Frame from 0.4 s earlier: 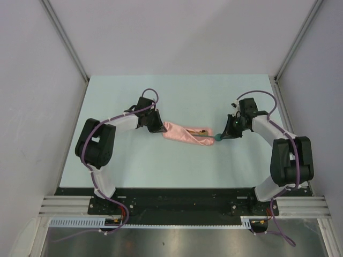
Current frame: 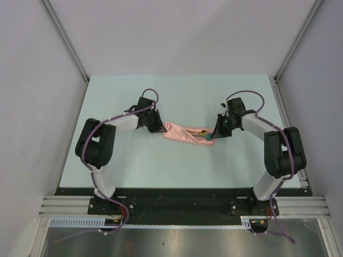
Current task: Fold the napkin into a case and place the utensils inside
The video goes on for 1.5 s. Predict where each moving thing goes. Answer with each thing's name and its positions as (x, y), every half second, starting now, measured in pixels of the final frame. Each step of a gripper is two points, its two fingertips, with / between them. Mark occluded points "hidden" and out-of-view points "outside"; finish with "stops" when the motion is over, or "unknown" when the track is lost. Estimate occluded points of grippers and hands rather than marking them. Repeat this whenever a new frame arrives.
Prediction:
teal spoon: (196, 135) (187, 134) stops
robot's left gripper: (166, 131)/(166, 131) (166, 131)/(166, 131) (164, 123)/(175, 121) (179, 143)/(192, 151)
robot's right gripper: (212, 137)/(212, 137) (201, 135)/(202, 135) (202, 125)/(218, 128) (201, 148)/(216, 147)

